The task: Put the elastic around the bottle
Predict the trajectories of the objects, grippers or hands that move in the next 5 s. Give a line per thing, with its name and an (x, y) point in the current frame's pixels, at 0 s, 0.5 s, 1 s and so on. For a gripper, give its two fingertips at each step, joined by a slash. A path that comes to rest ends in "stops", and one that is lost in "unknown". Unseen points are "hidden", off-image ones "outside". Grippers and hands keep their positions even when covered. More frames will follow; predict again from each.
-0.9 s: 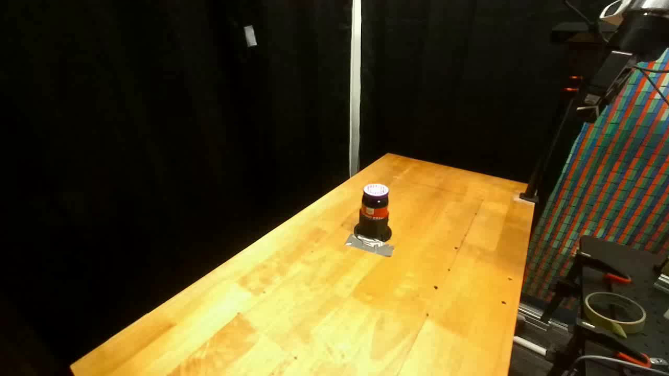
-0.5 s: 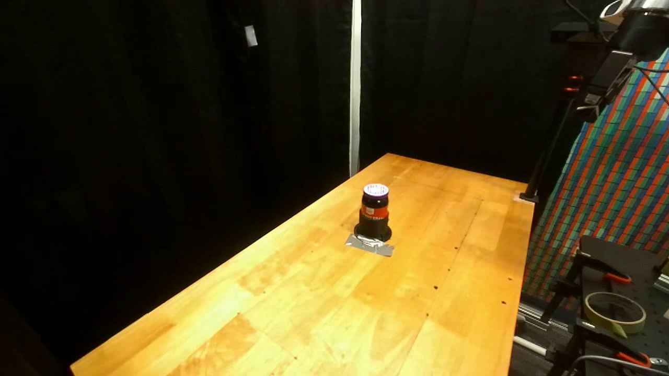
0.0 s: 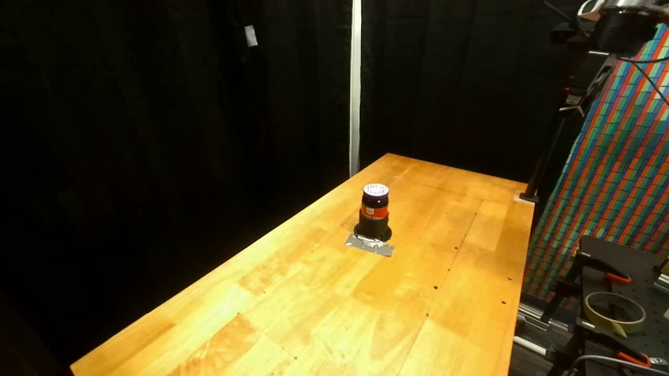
thin elastic band: (572, 110) (511, 124) (460, 140) (410, 155) (360, 170) (367, 182) (368, 184) (367, 185) (373, 187) (378, 192) (379, 197)
gripper: (571, 119)/(562, 119) (519, 126)/(502, 135) (438, 135)/(416, 148) (391, 151)/(370, 164) (370, 166)/(350, 178) (378, 179)/(358, 191) (379, 184)/(359, 196) (376, 183)/(357, 194) (382, 184)/(363, 196) (394, 188)/(376, 201) (395, 198)/(378, 211)

